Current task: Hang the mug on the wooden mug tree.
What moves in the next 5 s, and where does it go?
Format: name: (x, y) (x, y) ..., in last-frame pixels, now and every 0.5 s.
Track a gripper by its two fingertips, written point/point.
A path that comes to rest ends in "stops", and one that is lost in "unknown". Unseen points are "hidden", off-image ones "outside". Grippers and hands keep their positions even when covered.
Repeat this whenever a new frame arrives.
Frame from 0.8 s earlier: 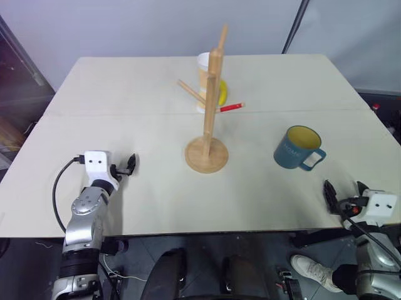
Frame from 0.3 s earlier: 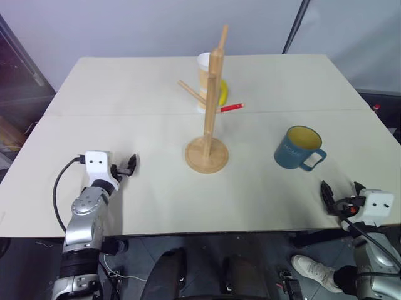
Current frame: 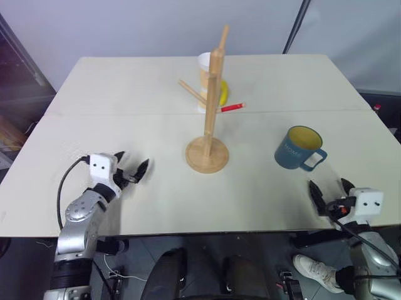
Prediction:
blue mug with yellow interior: (299, 148) (299, 148) (299, 148) (297, 151) (295, 155) (254, 153) (241, 137) (235, 127) (226, 130) (224, 134) (227, 134)
left gripper: (125, 151)/(149, 159) (189, 174)/(202, 201) (197, 172)/(210, 202) (200, 169)/(214, 199) (203, 166)/(218, 196) (201, 163)/(216, 193) (194, 154)/(210, 183) (189, 144)/(206, 172) (186, 140)/(205, 167) (164, 138)/(186, 158) (134, 143)/(158, 152)
right gripper: (310, 180)/(341, 178) (302, 167)/(333, 165) (306, 165)/(338, 164) (308, 162)/(328, 161) (310, 160)/(319, 159) (266, 135)/(271, 132) (252, 115)/(256, 111) (245, 109)/(249, 104) (236, 114)/(238, 100) (249, 120)/(257, 104) (264, 134)/(279, 124)

